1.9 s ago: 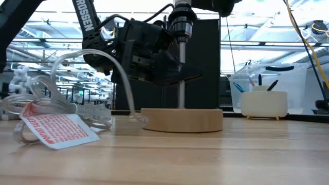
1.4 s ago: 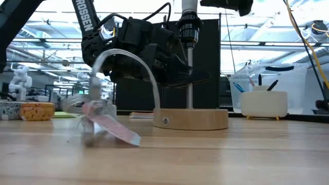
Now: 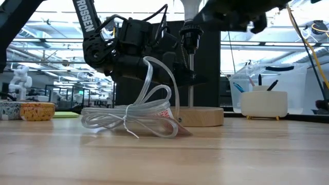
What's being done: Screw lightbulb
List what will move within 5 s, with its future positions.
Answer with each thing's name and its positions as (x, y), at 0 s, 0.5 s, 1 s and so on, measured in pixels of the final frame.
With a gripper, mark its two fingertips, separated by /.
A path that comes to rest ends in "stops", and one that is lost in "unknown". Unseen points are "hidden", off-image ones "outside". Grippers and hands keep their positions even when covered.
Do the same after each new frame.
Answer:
table lamp with round wooden base: (191, 77) (191, 77) (191, 77) (189, 76) (184, 75) (177, 74) (172, 72) (168, 70) (174, 70) (189, 68) (188, 69)
light bulb with white neck: (191, 5) (191, 5) (190, 5) (186, 4) (183, 3) (180, 2) (178, 1) hidden hidden hidden (187, 0)
bundled clear power cord with warning tag: (137, 108) (137, 108) (137, 108) (135, 107) (136, 106) (137, 105) (137, 104) (137, 103) (140, 104) (160, 107) (160, 107)
robot's left gripper: (207, 80)/(207, 80) (207, 80)/(207, 80) (207, 80)/(208, 80) (207, 79)/(206, 79) (200, 75)/(199, 75) (193, 71)/(191, 71) (189, 67)/(187, 67) (187, 54)/(185, 53) (196, 56)/(194, 56) (217, 79)/(215, 76) (210, 89)/(206, 84)
robot's right gripper: (194, 22)/(209, 28) (181, 9)/(195, 17) (183, 13)/(190, 17) (178, 10)/(184, 14) (172, 9)/(174, 13) (173, 4)/(170, 10) outside outside outside outside outside

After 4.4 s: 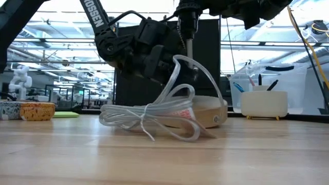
table lamp with round wooden base: (189, 68) (189, 69) (188, 70) (185, 71) (178, 71) (174, 71) (176, 71) (183, 71) (176, 71) (172, 71) (172, 70)
bundled clear power cord with warning tag: (160, 107) (160, 107) (159, 107) (159, 107) (159, 107) (159, 107) (161, 107) (167, 107) (164, 106) (163, 106) (166, 106)
robot's left gripper: (217, 78)/(215, 76) (209, 93)/(204, 88) (208, 89)/(206, 82) (198, 99)/(193, 86) (182, 93)/(176, 81) (163, 111)/(152, 105) (164, 112)/(158, 111) (169, 127)/(169, 127) (167, 106)/(167, 106) (160, 98)/(160, 98) (150, 69)/(150, 69)

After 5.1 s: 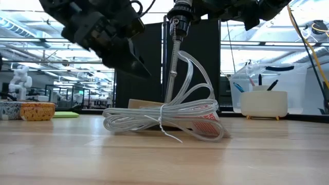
table lamp with round wooden base: (172, 70) (181, 72) (184, 73) stops
robot's left gripper: (150, 74)/(150, 74) (162, 119)/(162, 119) (163, 119)/(163, 119) (165, 118)/(165, 118) (165, 118)/(165, 118) (165, 118)/(165, 118) (166, 118)/(166, 118) stops
robot's right gripper: outside outside/(175, 3) outside outside outside outside outside outside (216, 17)/(220, 23) (263, 16)/(264, 23) outside/(249, 15)

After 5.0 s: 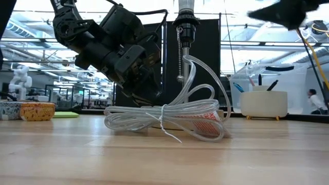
light bulb with white neck: (186, 2) (186, 2) (186, 2) (184, 2) (188, 2) (179, 2) (184, 3) stops
robot's right gripper: outside/(249, 15) outside/(204, 4) outside/(187, 8) (176, 1)/(184, 6) (180, 2)/(186, 8) (173, 4)/(172, 10) (181, 5)/(175, 13) (182, 1)/(172, 15) outside/(188, 9) (208, 6)/(210, 15) (246, 7)/(245, 19)

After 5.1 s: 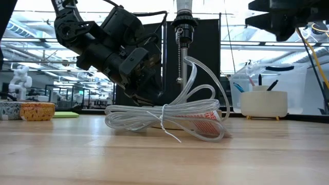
table lamp with round wooden base: (184, 74) (184, 74) (184, 74) (184, 74) (183, 74) (182, 75) (183, 75) (187, 74) (192, 74) (197, 74) (197, 75)
light bulb with white neck: (184, 3) (184, 3) (184, 3) (184, 3) (182, 3) (178, 3) (183, 3) (190, 3) (195, 3) (199, 3) (196, 3)
bundled clear power cord with warning tag: (169, 107) (169, 107) (169, 107) (169, 107) (169, 108) (172, 108) (176, 109) (180, 109) (191, 109) (202, 109) (202, 109)
robot's left gripper: (169, 115)/(169, 115) (170, 114)/(170, 114) (170, 114)/(170, 114) (170, 113)/(170, 113) (170, 113)/(170, 113) (170, 114)/(170, 114) (169, 115)/(169, 115) (173, 109)/(173, 109) (185, 119)/(185, 119) (188, 120)/(188, 120) (188, 120)/(188, 120)
robot's right gripper: (249, 7)/(246, 20) outside/(214, 7) outside/(194, 12) outside/(184, 8) (172, 2)/(178, 9) (170, 6)/(172, 12) (177, 8)/(172, 14) (197, 0)/(186, 6) outside outside outside

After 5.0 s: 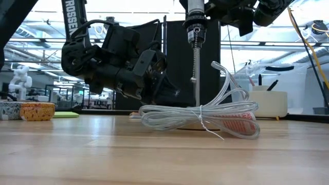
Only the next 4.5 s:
bundled clear power cord with warning tag: (202, 109) (202, 109) (202, 109) (202, 109) (202, 109) (210, 110) stops
robot's right gripper: outside outside (215, 0)/(206, 10) (237, 11)/(232, 21) (227, 11)/(222, 23) (215, 1)/(215, 16) outside/(206, 12) outside/(196, 12) (187, 5)/(190, 13) (187, 8)/(185, 15)

